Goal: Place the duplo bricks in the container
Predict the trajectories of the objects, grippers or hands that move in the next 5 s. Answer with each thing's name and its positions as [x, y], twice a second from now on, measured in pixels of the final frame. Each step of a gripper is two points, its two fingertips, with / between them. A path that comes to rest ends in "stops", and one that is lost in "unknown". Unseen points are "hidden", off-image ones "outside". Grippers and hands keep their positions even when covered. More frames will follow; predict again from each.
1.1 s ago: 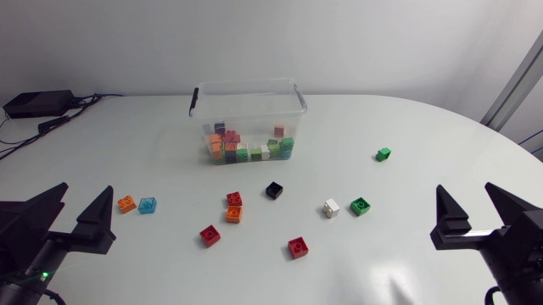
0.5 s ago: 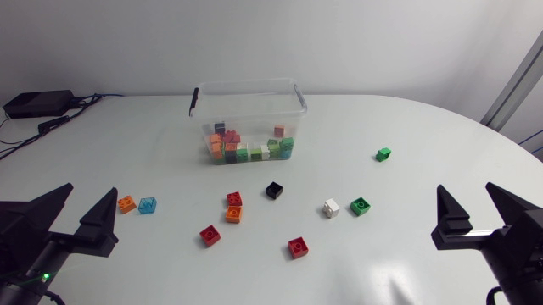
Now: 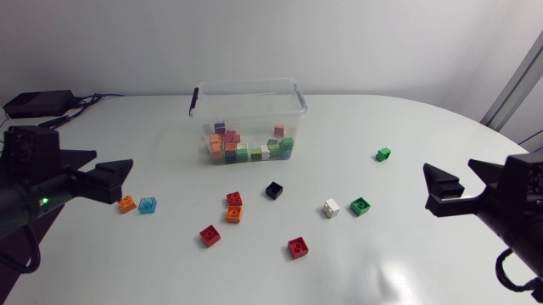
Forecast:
translucent blue duplo brick: [148, 205] [148, 205] [148, 206] [148, 207] [148, 208] [164, 170] [181, 132] [210, 88] [216, 105] [232, 136] [232, 136]
green duplo brick: [360, 206] [360, 206] [360, 206] [360, 206] [360, 206] [358, 207] [357, 208] [354, 182] [322, 130] hidden hidden
robot's left gripper: [100, 158]/[137, 168] [136, 173]/[157, 194] [142, 183]/[142, 211] [152, 197]/[147, 216] [151, 209]/[147, 219] [159, 182]/[156, 192] [183, 136]/[183, 146] [211, 93]/[215, 101] [211, 82]/[223, 93] [143, 55]/[169, 67] [111, 103]/[138, 116]
robot's right gripper: [417, 171]/[463, 167] [385, 191]/[424, 185] [373, 204]/[404, 185] [367, 205]/[395, 184] [362, 217]/[382, 202] [354, 214]/[372, 203] [352, 212]/[361, 207] [349, 187]/[358, 181] [320, 135]/[329, 129] [288, 106]/[297, 100] [272, 92]/[282, 87]

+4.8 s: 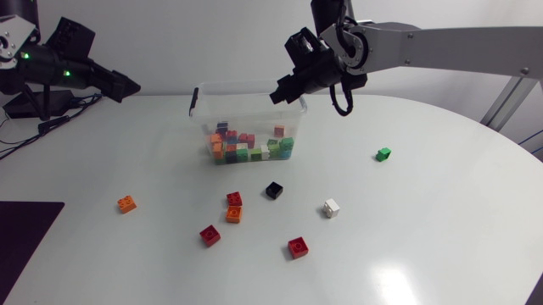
green duplo brick: hidden [269, 135] [264, 135] [260, 135] stops
orange duplo brick: [126, 203] [126, 203] [126, 203] [126, 203] [129, 204] [133, 205] [137, 173] [150, 112] [174, 93] [198, 75] [213, 64]
green duplo brick: [384, 154] [384, 154] [384, 154] [384, 154] [384, 154] [384, 154] [384, 154] [382, 155] [371, 144] [360, 134] [353, 127]
robot's left gripper: [116, 79]/[143, 92] [102, 127]/[129, 141] [98, 170]/[117, 190] [119, 195]/[128, 215] [125, 198]/[130, 211] [131, 207]/[134, 215] [136, 177]/[138, 186] [150, 118]/[154, 128] [167, 90]/[171, 99] [191, 75]/[198, 83] [212, 74]/[224, 83]
robot's right gripper: [279, 98]/[288, 93] [259, 98]/[281, 85] [291, 83]/[321, 68] [323, 107]/[352, 92] [344, 129]/[371, 115] [362, 141]/[389, 132] [375, 151]/[400, 143] [374, 159]/[394, 151] [378, 159]/[386, 156] [372, 145]/[380, 141] [331, 126]/[339, 121]

